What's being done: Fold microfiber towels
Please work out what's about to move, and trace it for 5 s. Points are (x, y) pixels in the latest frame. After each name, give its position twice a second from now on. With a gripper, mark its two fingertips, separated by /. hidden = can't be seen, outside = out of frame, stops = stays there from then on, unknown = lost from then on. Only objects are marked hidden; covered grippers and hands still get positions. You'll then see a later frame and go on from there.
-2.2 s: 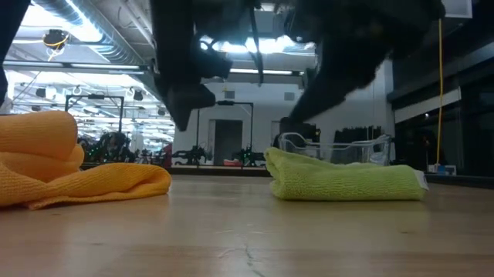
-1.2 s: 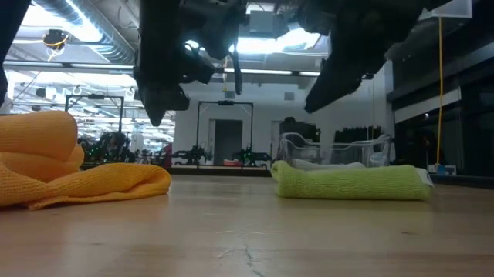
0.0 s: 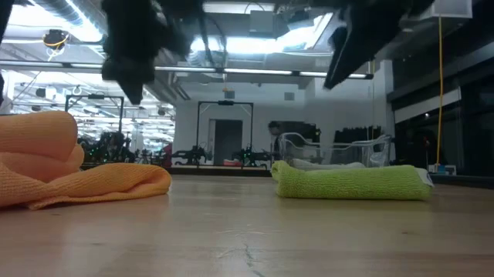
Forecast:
green microfiber towel: (351, 182) (351, 182) (351, 182) (348, 181) (340, 179) (333, 178) (329, 177) (325, 176) (328, 175) (327, 175) (332, 157)
robot's left gripper: (135, 100)/(134, 102) (157, 90)/(158, 89) (194, 48)/(194, 48) (193, 55)/(193, 55) (192, 59)/(191, 58) (190, 65)/(189, 64) (190, 78)/(190, 78) (190, 78)/(189, 77) (185, 80)/(185, 80) stops
robot's right gripper: (337, 80)/(328, 87) (386, 54)/(370, 67) (373, 126)/(353, 121) (369, 198)/(347, 175) (344, 191)/(333, 161) (350, 203)/(334, 170) (329, 201)/(321, 172) (322, 200)/(320, 175) (320, 197)/(327, 183) (324, 195)/(325, 194) (326, 162)/(327, 161)

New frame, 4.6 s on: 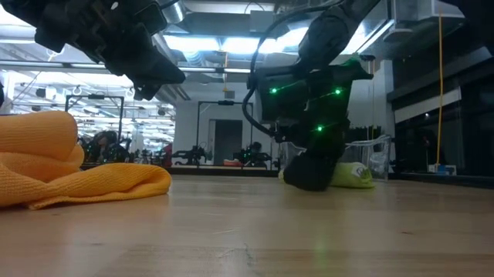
green microfiber towel: (326, 175) (333, 153) (335, 110) (331, 110) (326, 109) (326, 107) (329, 122) (325, 138) (324, 147) stops
robot's left gripper: (183, 80)/(183, 79) (181, 83)/(181, 82) (181, 84)/(180, 83) (177, 90)/(177, 89) (174, 96)/(173, 96) (172, 99)/(171, 99) (178, 100)/(178, 100) stops
robot's right gripper: (324, 194)/(324, 192) (327, 152)/(328, 151) (329, 106)/(329, 105) (329, 118)/(329, 117) (314, 117)/(314, 117) (323, 103)/(323, 103) (321, 113)/(321, 112) (322, 134)/(321, 133) (319, 143)/(319, 142) (320, 144)/(319, 141) (315, 142)/(314, 139)

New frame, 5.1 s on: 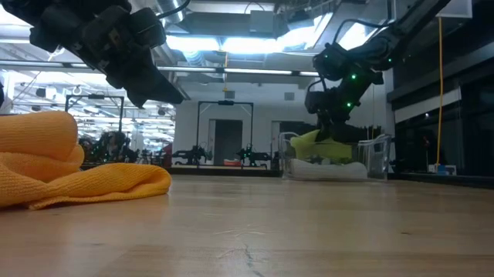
green microfiber towel: (321, 146) (321, 148) (321, 149) (323, 151) (325, 153) stops
robot's right gripper: (316, 142)/(315, 139) (317, 143)/(315, 139) (318, 144)/(315, 139) (319, 146)/(317, 141) (321, 150)/(317, 145) (323, 128)/(320, 125) (325, 128)/(321, 125) (328, 133)/(323, 132) (350, 131)/(339, 134) (350, 158)/(345, 155) (349, 154)/(346, 151)

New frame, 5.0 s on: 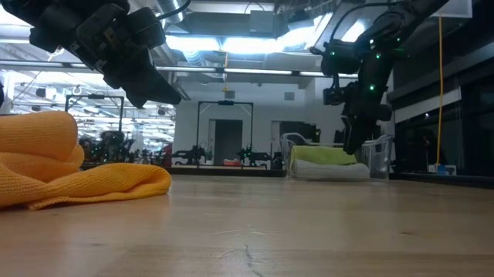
green microfiber towel: (323, 156) (323, 157) (323, 157) (323, 157) (323, 157) (323, 156) (323, 153) (325, 145) (326, 130) (330, 137) (332, 146)
robot's right gripper: (349, 154)/(346, 151) (329, 123)/(329, 116) (322, 136)/(324, 130) (320, 147)/(319, 142) (322, 158)/(318, 153) (320, 162)/(317, 158) (318, 153)/(317, 151) (324, 136)/(323, 136) (325, 124)/(325, 123) (328, 126)/(328, 124) (331, 138)/(331, 136)

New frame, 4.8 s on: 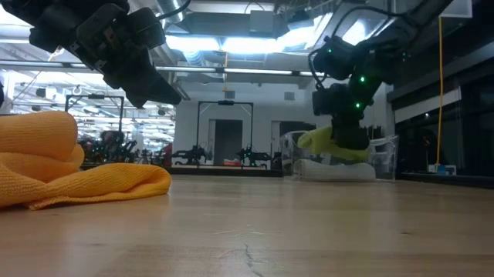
green microfiber towel: (333, 144) (330, 149) (327, 151) (324, 151) stops
robot's right gripper: (332, 137)/(332, 135) (330, 144)/(330, 142) (325, 149)/(325, 147) (323, 150)/(322, 143) (318, 142)/(317, 131) (316, 124)/(316, 114) (316, 92)/(320, 92) (320, 101)/(321, 101) (324, 136)/(323, 136) (322, 143)/(320, 143) (317, 152)/(315, 152)

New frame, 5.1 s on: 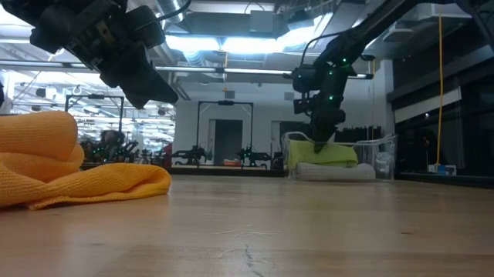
green microfiber towel: (322, 154) (322, 154) (326, 135) (332, 123) (330, 136) (328, 150) (331, 153) (329, 151) (324, 152) (328, 158) (329, 158)
robot's right gripper: (317, 153)/(315, 153) (319, 154)/(319, 154) (318, 123)/(318, 123) (335, 119)/(335, 119) (333, 141)/(333, 141) (325, 149)/(324, 147) (332, 152)/(330, 152) (327, 143)/(327, 142) (322, 146)/(321, 146) (329, 159)/(328, 159) (330, 163)/(326, 161)

